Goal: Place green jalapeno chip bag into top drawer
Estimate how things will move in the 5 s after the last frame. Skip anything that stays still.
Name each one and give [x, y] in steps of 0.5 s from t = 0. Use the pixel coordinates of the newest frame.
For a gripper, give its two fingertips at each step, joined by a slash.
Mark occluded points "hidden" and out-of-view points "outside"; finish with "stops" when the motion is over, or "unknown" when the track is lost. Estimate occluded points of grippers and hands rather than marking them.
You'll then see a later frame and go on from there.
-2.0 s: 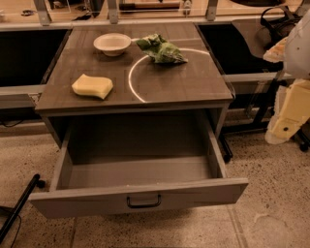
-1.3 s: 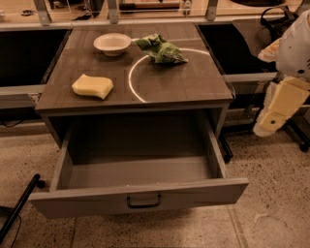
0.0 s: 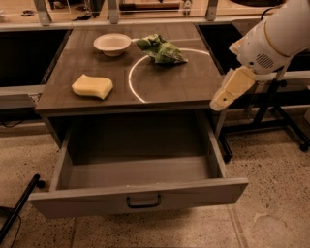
green jalapeno chip bag: [160, 50] [160, 50] [160, 50] [160, 50] [160, 50] [160, 50] [160, 50] [160, 50] [160, 50] [156, 51] [154, 45]
robot gripper with yellow fingers: [215, 107]/[231, 48] [190, 94]/[211, 40] [182, 91]/[204, 38] [178, 85]/[202, 35] [170, 78]/[195, 35] [161, 74]/[183, 35] [155, 72]/[176, 37] [151, 70]/[170, 38] [151, 68]/[166, 42] [156, 58]/[163, 46] [161, 48]/[164, 42]

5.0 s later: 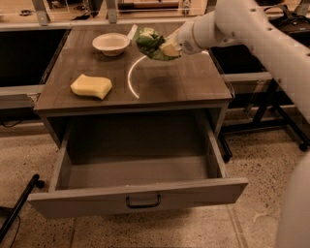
green jalapeno chip bag: [154, 45] [159, 41] [157, 47] [149, 62] [140, 83] [137, 99] [137, 105] [138, 127] [141, 139] [145, 145] [149, 152]
robot gripper with yellow fingers: [161, 48]/[164, 42] [167, 44]/[170, 37] [166, 49]/[170, 40] [161, 62]/[165, 52] [155, 82]/[158, 72] [151, 97]/[154, 88] [151, 103]/[154, 93] [150, 125]/[153, 116] [152, 137]/[155, 129] [155, 144]/[157, 136] [158, 150]/[160, 143]

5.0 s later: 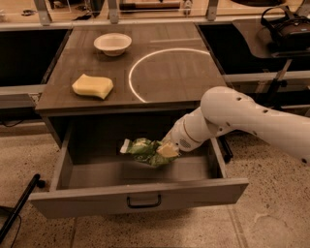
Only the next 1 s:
green jalapeno chip bag: [149, 152] [150, 160] [151, 169]
robot gripper with yellow fingers: [158, 150]/[160, 143] [165, 160]/[176, 131] [172, 169]/[191, 119]

